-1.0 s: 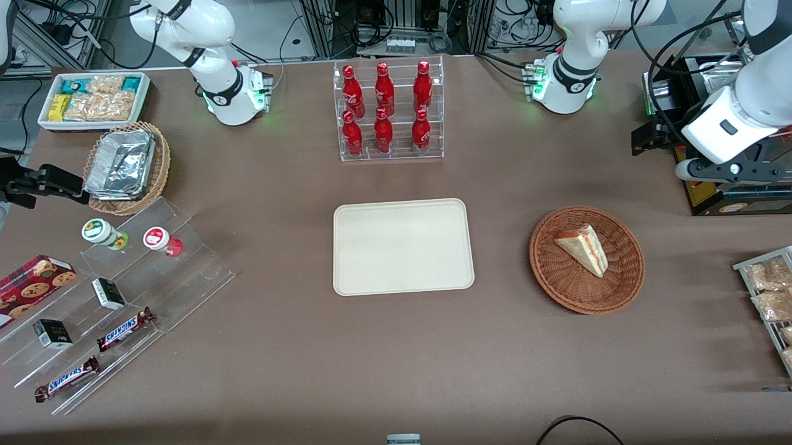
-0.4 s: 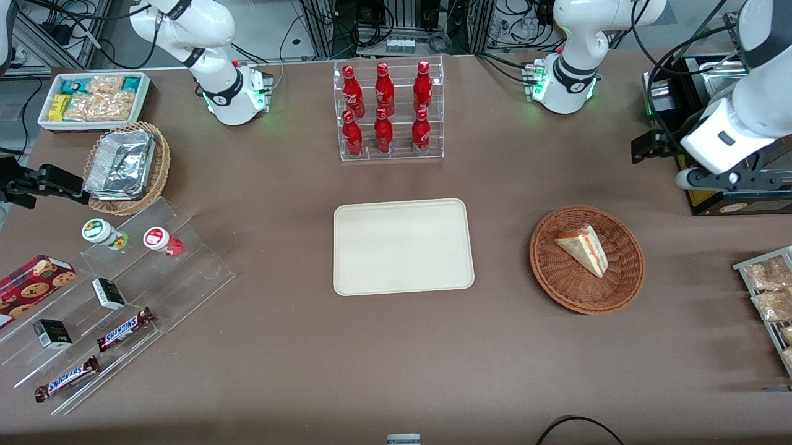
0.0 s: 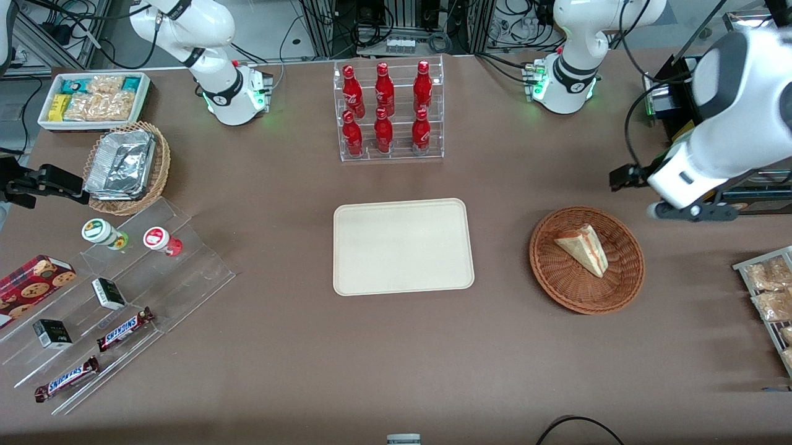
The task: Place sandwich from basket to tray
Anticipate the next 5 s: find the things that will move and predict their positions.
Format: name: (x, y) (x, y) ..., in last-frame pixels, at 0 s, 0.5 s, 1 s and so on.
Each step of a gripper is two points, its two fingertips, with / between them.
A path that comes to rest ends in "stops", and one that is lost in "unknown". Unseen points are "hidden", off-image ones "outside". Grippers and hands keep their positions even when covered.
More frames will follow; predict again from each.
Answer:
triangular sandwich: (584, 250) (584, 250) (584, 250) (584, 250) (584, 250) (584, 250) (585, 249) (585, 247) (544, 238) (467, 236) (417, 242)
gripper: (614, 188)/(658, 189) (592, 216)/(630, 212) (578, 237)/(611, 222) (577, 244)/(605, 225) (574, 246)/(600, 226) (572, 248)/(597, 227) (570, 248)/(589, 231) (581, 237)/(589, 231) (540, 221)/(545, 219) (461, 211)/(467, 209) (408, 220)/(414, 220)

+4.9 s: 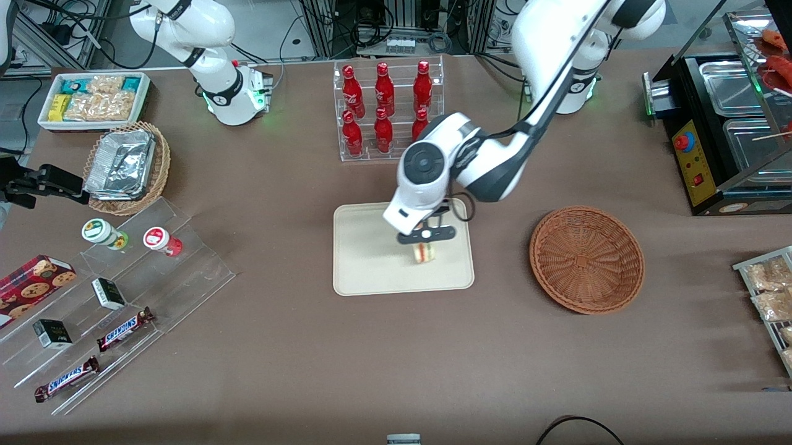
triangular sandwich: (423, 241) (400, 245) stops
gripper: (418, 218)/(424, 218) (396, 226)/(401, 226) (398, 232)/(404, 232) (400, 233)/(405, 233) (400, 233)/(407, 233) (389, 234)/(417, 234) (390, 217)/(427, 216) (420, 214)/(460, 217) (475, 219)/(518, 223) (525, 211)/(569, 217) (548, 189)/(593, 195)

